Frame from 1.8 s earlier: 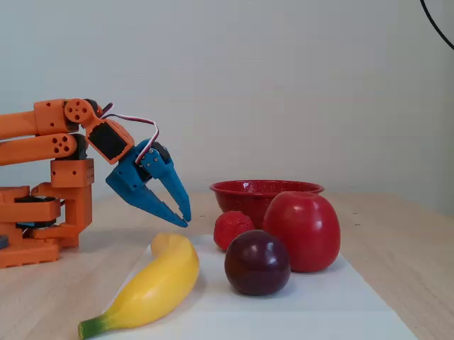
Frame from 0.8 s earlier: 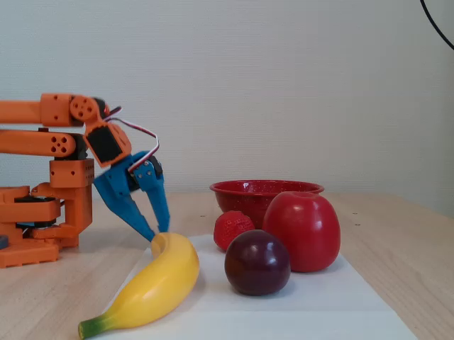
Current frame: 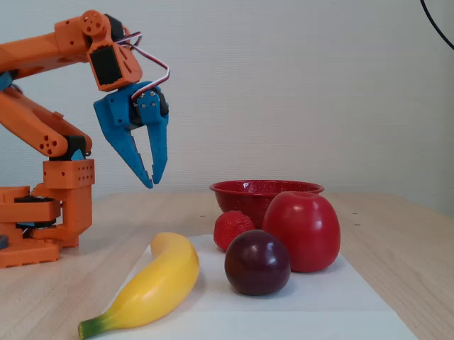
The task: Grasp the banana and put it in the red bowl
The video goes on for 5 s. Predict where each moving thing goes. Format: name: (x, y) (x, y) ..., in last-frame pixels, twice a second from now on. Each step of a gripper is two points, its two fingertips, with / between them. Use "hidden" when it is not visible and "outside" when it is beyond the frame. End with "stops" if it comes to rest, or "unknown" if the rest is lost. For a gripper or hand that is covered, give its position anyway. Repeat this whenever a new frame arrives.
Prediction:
yellow banana: (153, 286) (153, 286) (153, 286) (153, 286) (153, 286) (153, 286) (153, 286) (154, 285) (161, 257) (176, 190) (213, 143)
blue robot gripper: (150, 188)/(156, 183) (155, 183)/(162, 179) (149, 207)/(200, 191) (142, 231)/(239, 203) (139, 251)/(255, 214) (138, 268)/(256, 226) (139, 278)/(243, 250) (144, 278)/(214, 281) (155, 255)/(208, 261) (171, 196)/(225, 203) (206, 158)/(253, 158)

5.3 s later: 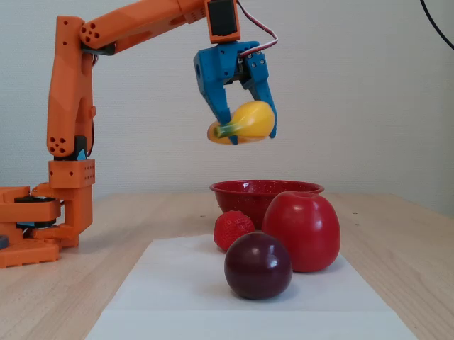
yellow banana: (244, 123) (240, 111) (238, 144) (251, 174) (253, 178) (255, 181) stops
blue robot gripper: (235, 144)/(273, 137) (237, 129)/(267, 114) (235, 159)/(261, 147) (245, 183)/(273, 163) (250, 161)/(265, 150) (252, 137)/(257, 133) (237, 114)/(242, 110) (216, 143)/(220, 137) (210, 195)/(214, 188) (221, 185)/(223, 178) (203, 207)/(206, 200)

